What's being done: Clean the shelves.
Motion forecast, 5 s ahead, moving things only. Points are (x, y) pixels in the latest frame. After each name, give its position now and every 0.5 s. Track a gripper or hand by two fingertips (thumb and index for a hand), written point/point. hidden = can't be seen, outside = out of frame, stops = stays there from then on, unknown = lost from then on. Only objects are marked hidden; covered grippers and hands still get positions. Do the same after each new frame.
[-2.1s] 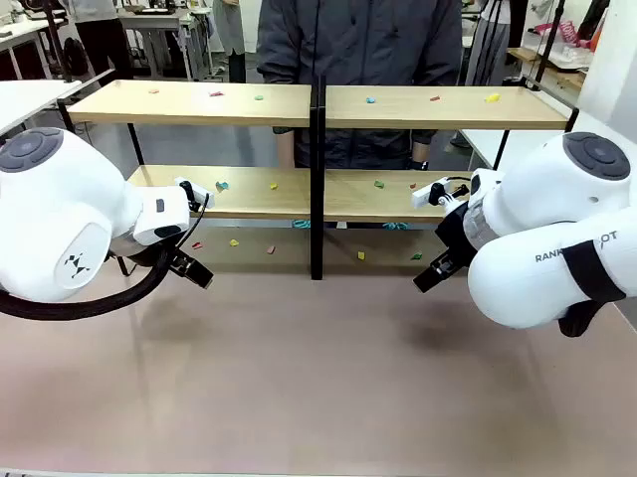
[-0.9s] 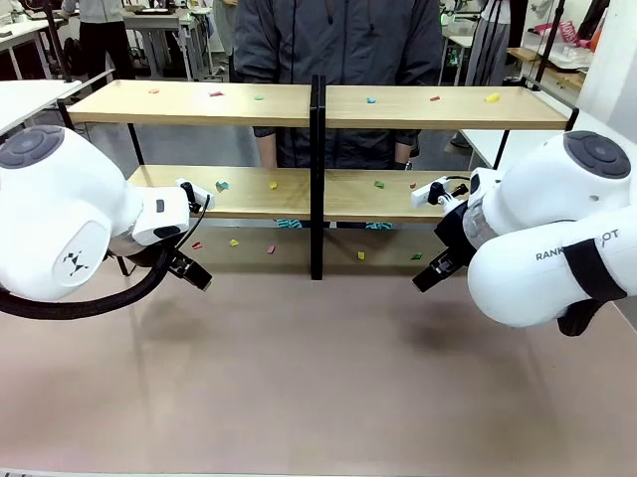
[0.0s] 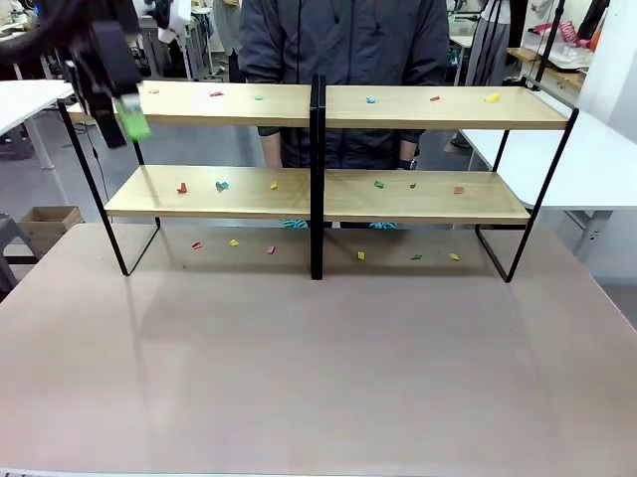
teal chenille duster: (296, 225) (309, 191) (321, 157) (334, 124) (347, 90) (360, 57) (354, 93) (348, 117) (360, 95) (359, 49) (320, 18)
hand on the left: (287, 201)/(283, 214) (294, 173)/(294, 187) (302, 144)/(306, 160) (309, 116)/(318, 133) (317, 88)/(330, 106) (324, 60)/(341, 80) (321, 83)/(336, 102) (320, 100)/(334, 118) (326, 88)/(340, 104) (328, 49)/(342, 60) (316, 3)/(331, 9)
robot's left gripper: (137, 146)/(117, 153) (125, 124)/(109, 141) (125, 124)/(109, 141) (120, 116)/(106, 137) (125, 99)/(113, 132) (187, 13)/(192, 95) (186, 12)/(192, 95) (185, 12)/(191, 95) (144, 24)/(142, 60) (93, 118)/(81, 109) (90, 74)/(55, 68)
robot's right gripper: outside outside outside outside outside outside/(625, 120) outside/(616, 126) outside/(617, 126) stops

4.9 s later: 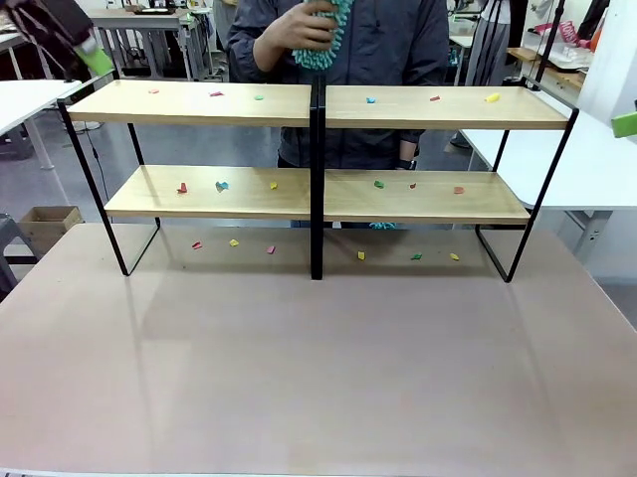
teal chenille duster: (324, 20) (303, 8) (285, 10) (278, 10) (269, 12) (259, 17) (252, 22) stops
hand on the left: (320, 4)/(336, 9) (299, 0)/(312, 7) (282, 10)/(301, 21) (267, 20)/(298, 31) (256, 27)/(295, 38) (248, 33)/(293, 43) (243, 40)/(288, 46) stops
robot's left gripper: (99, 78)/(70, 71) (81, 155)/(42, 147) (103, 160)/(64, 153) (53, 89)/(12, 70) (36, 106)/(11, 83) (30, 100)/(13, 75) (39, 104)/(22, 81) (41, 105)/(24, 83) (39, 104)/(22, 82) (41, 83)/(31, 71) (90, 13)/(111, 44)
robot's right gripper: outside/(616, 124) outside outside outside outside outside outside outside stops

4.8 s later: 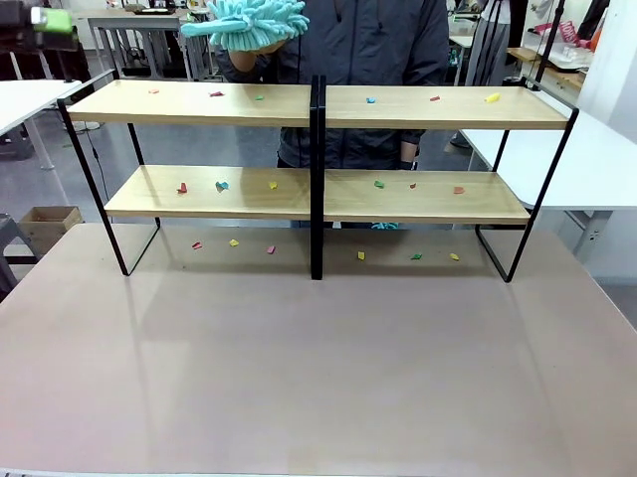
teal chenille duster: (253, 23) (253, 23) (253, 22) (252, 17) (249, 14) (248, 13) (249, 15) (235, 5) (219, 3) (208, 2) (215, 2)
teal chenille duster: (384, 227) (384, 227) (384, 227) (384, 227) (384, 227) (384, 227) (384, 227) (389, 227) (395, 227) (399, 227) hidden
hand on the left: (241, 43)/(285, 43) (241, 42)/(285, 42) (241, 40)/(286, 41) (239, 34)/(285, 36) (238, 31)/(283, 34) (238, 30)/(283, 33) (239, 31)/(284, 34) (264, 0)/(287, 0) (274, 115)/(287, 123) (285, 207)/(288, 222) (297, 211)/(297, 225)
hand on the right: (395, 201)/(398, 215) (395, 201)/(398, 215) (396, 201)/(399, 215) (396, 201)/(399, 215) (396, 201)/(399, 215) (395, 201)/(398, 215) (395, 201)/(398, 215) (399, 202)/(402, 216) (405, 206)/(408, 221) (410, 209)/(413, 226) (412, 212)/(415, 228)
robot's left gripper: (67, 31)/(73, 47) (95, 10)/(117, 43) outside/(157, 38) outside/(179, 38) outside/(206, 60) (219, 13)/(223, 54) (227, 18)/(229, 49) (229, 31)/(229, 40) (214, 27)/(214, 35) (207, 31)/(208, 39) (210, 30)/(211, 38)

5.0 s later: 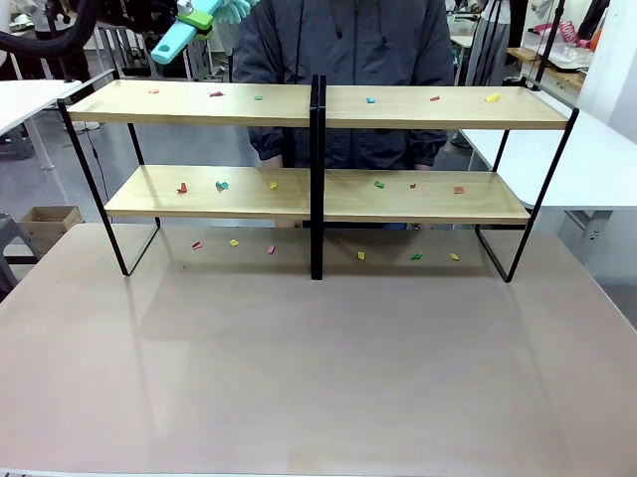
teal chenille duster: (215, 2) (146, 13) (77, 24) (8, 35) (9, 36) (11, 37) (12, 38) (20, 59) (25, 72) hidden hidden
teal chenille duster: hidden hidden hidden hidden hidden hidden (305, 18) (280, 45) (245, 60) (192, 57) hidden
hand on the left: (297, 211)/(297, 225) (316, 198)/(316, 212) (336, 186)/(334, 199) (355, 173)/(353, 186) (327, 118)/(326, 131) (299, 63)/(299, 77) (271, 8)/(272, 22) (265, 14)/(271, 26) (248, 16)/(256, 28) (217, 15)/(220, 29) outside
hand on the right: (412, 212)/(415, 228) (409, 199)/(410, 214) (406, 187)/(406, 201) (403, 175)/(401, 188) (400, 177)/(397, 190) (398, 180)/(394, 193) (395, 182)/(390, 196) (396, 182)/(391, 196) stops
robot's left gripper: (210, 30)/(211, 38) (198, 33)/(199, 41) outside outside outside outside outside outside outside outside outside

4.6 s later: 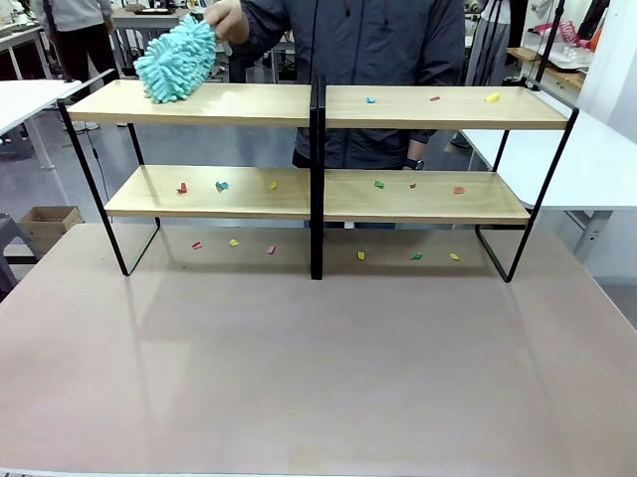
teal chenille duster: hidden hidden hidden hidden hidden hidden hidden (227, 150) (318, 29) (379, 8) (391, 34)
teal chenille duster: (181, 57) hidden hidden hidden hidden hidden hidden (302, 225) hidden hidden hidden
hand on the left: (211, 15)/(213, 29) outside outside outside outside outside outside outside (297, 206)/(295, 223) (289, 210)/(286, 225) (285, 210)/(282, 226)
hand on the right: (397, 183)/(392, 197) (401, 183)/(396, 197) (404, 184)/(400, 198) (408, 184)/(404, 198) (412, 185)/(408, 199) (415, 185)/(412, 199) (419, 186)/(416, 199) (424, 193)/(422, 208) (413, 208)/(410, 224) (408, 213)/(406, 227) (406, 214)/(403, 228)
robot's left gripper: outside outside outside outside outside outside outside (59, 288)/(69, 292) (309, 30)/(309, 45) (402, 36)/(396, 47) (400, 70)/(394, 80)

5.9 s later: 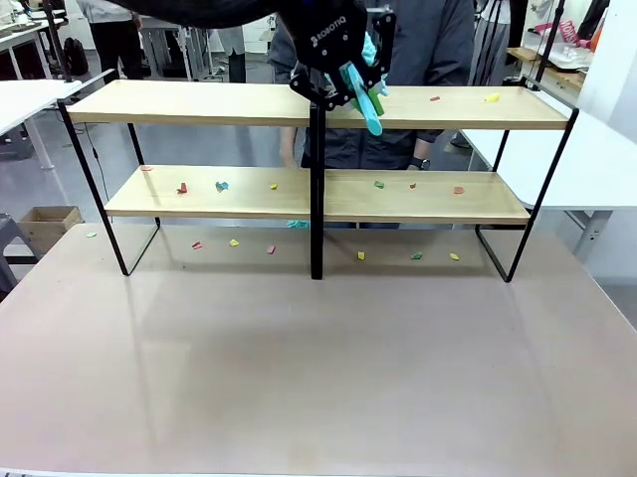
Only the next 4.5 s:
teal chenille duster: (360, 74) (373, 95) (421, 103) (467, 123) (456, 125) (441, 87) hidden hidden hidden (179, 15)
teal chenille duster: (298, 223) (279, 150) (279, 133) (270, 143) (227, 149) (176, 145) (197, 140) (237, 137) hidden hidden
orange paper scrap: (145, 168) (145, 168) (145, 168) (145, 168) (145, 168) (144, 210) (142, 237) stops
red paper scrap: (435, 98) (435, 98) (461, 104) hidden (438, 365) stops
yellow paper scrap: (492, 97) (492, 97) (492, 97) hidden (555, 110) stops
red paper scrap: (182, 188) (182, 188) (182, 188) (182, 188) hidden (113, 231) stops
blue paper scrap: (222, 186) (222, 186) (222, 186) (222, 186) hidden (134, 235) stops
yellow paper scrap: (274, 186) (274, 186) (274, 186) hidden hidden (88, 232) (85, 237) (83, 242) stops
hand on the left: (296, 174)/(292, 188) (264, 88)/(257, 102) (266, 77)/(258, 88) (274, 88)/(265, 97) (260, 93)/(249, 101) (244, 95)/(233, 103) (251, 109)/(244, 119) (262, 136)/(260, 147) (264, 167)/(262, 180) (266, 198)/(264, 213)
hand on the right: (402, 183)/(398, 197) (401, 177)/(395, 190) (390, 176)/(384, 189) (384, 176)/(378, 189) (384, 177)/(378, 190) (386, 178)/(380, 191) (386, 179)/(380, 192) (385, 185)/(381, 198) (384, 196)/(383, 210) (383, 208)/(384, 222)
robot's left gripper: (377, 114)/(369, 118) (383, 131)/(375, 134) (412, 143)/(404, 145) (448, 161)/(439, 163) (384, 168)/(377, 169) (369, 132)/(363, 134) (297, 5)/(293, 12) (179, 14)/(178, 21) (123, 117)/(123, 122) (143, 69)/(143, 76)

